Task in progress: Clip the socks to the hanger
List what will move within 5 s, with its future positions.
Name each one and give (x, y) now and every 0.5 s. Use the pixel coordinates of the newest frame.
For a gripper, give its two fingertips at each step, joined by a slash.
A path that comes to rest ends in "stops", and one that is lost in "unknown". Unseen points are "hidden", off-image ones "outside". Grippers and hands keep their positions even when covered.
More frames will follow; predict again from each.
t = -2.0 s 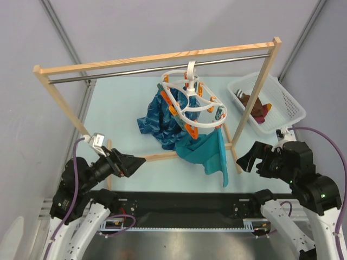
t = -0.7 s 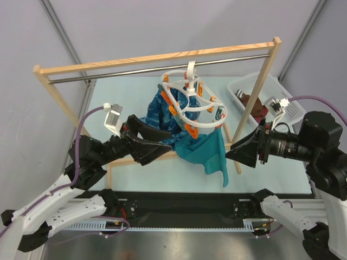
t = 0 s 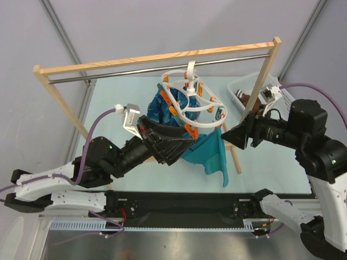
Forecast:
brown sock with striped cuff: (251, 103) (251, 103) (251, 103) (251, 103) (251, 103) (251, 103) (251, 103) (252, 102) (256, 95) (261, 87) (263, 99)
robot's left gripper: (187, 130)/(195, 139) (188, 128)/(207, 135) (184, 123)/(202, 127) (191, 124)/(200, 126) (191, 124)/(192, 124) (187, 127)/(188, 127) (177, 124)/(179, 124) (185, 126)/(186, 127) (189, 126)/(191, 127) stops
robot's right gripper: (222, 135)/(232, 129) (228, 130)/(241, 124) (231, 132)/(245, 126) (235, 131)/(251, 125) (257, 122)/(277, 123) (279, 109)/(291, 117) (261, 103)/(270, 111) (258, 108)/(258, 108) (273, 94)/(273, 94) (274, 78)/(274, 78) (276, 95)/(276, 95)

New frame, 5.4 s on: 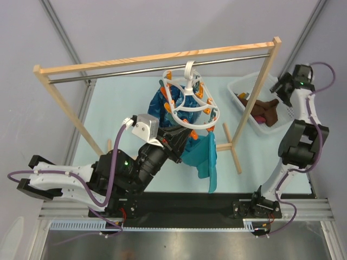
brown sock with striped cuff: (265, 109) (265, 109) (265, 109) (265, 109) (269, 110) (259, 116) (243, 157) (233, 182) (218, 196) (209, 176) (201, 166)
robot's right gripper: (273, 93)/(284, 102) (254, 87)/(260, 89) (247, 95)/(253, 97) (250, 97)/(250, 97) (268, 91)/(268, 91) (268, 95)/(268, 95) (253, 138)/(253, 138) (235, 176)/(235, 176) (219, 171)/(219, 171) (215, 153)/(215, 153) (207, 151)/(207, 151)

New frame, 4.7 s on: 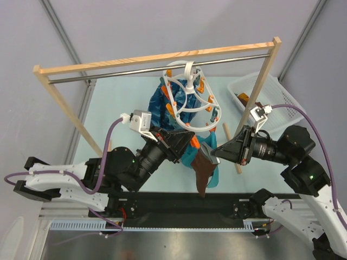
brown sock with striped cuff: (204, 166) (199, 164) (201, 162) (198, 164) (197, 167) (196, 167) (197, 167) (196, 166) (193, 165) (193, 160) (195, 157)
robot's left gripper: (191, 131)/(192, 131) (192, 131)/(193, 131) (193, 131)/(194, 131) (193, 131)/(194, 131) (193, 131)/(194, 131) (193, 131)/(194, 131) (193, 131)/(194, 131) (192, 132)/(193, 133) (186, 132)/(195, 134) (168, 134)/(179, 137) (167, 123)/(184, 129)
robot's right gripper: (211, 151)/(211, 151) (205, 150)/(205, 150) (204, 147)/(204, 147) (203, 151)/(203, 151) (202, 154)/(202, 154) (199, 154)/(199, 154) (200, 152)/(200, 152) (199, 152)/(199, 152) (195, 150)/(195, 150) (196, 146)/(196, 146) (201, 143)/(201, 143)

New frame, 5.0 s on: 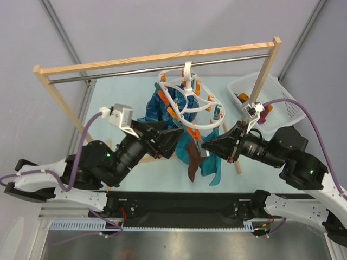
robot's left gripper: (165, 122)/(182, 128) (172, 124)/(187, 129) (164, 123)/(175, 126) (166, 119)/(182, 125) (176, 119)/(191, 124) (171, 120)/(186, 126) (159, 119)/(174, 124) (175, 119)/(189, 125) (173, 117)/(185, 122) (177, 116)/(189, 120) (181, 116)/(187, 118)

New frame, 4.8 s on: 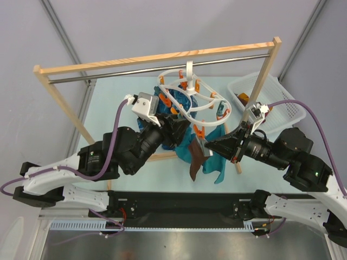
brown sock with striped cuff: (198, 155) (198, 157) (190, 158) (186, 158) (182, 157) (186, 156) (190, 156) stops
robot's left gripper: (178, 115)/(189, 119) (183, 117)/(184, 118) (183, 118)/(184, 118) (177, 118)/(178, 118) (173, 118)/(174, 118) (179, 120)/(180, 120) (181, 121)/(182, 121) (178, 121)/(179, 121) (178, 121)/(179, 122) (180, 122)/(181, 122) (180, 122)/(181, 123)
robot's right gripper: (205, 143)/(205, 143) (205, 143)/(205, 143) (216, 144)/(224, 138) (253, 125)/(265, 127) (274, 121)/(281, 126) (269, 103)/(274, 109) (272, 94)/(282, 101) (262, 97)/(269, 103) (254, 106)/(261, 110) (266, 91)/(266, 91) (269, 93)/(274, 99)

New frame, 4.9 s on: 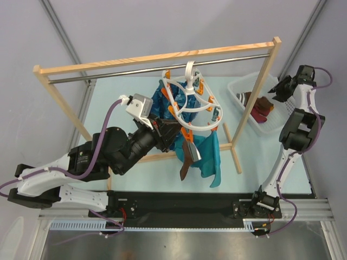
brown sock with striped cuff: (255, 101) (255, 101) (255, 101) (256, 101) (256, 101) (264, 106) stops
robot's right gripper: (269, 93)/(273, 98) (251, 82)/(258, 85) (247, 94)/(252, 96) (247, 96)/(252, 97) (251, 96)/(251, 96) (271, 96)/(271, 96) (264, 101)/(271, 105) (261, 97)/(269, 100) (255, 99)/(262, 101) (251, 96)/(260, 99) (249, 99)/(257, 101)

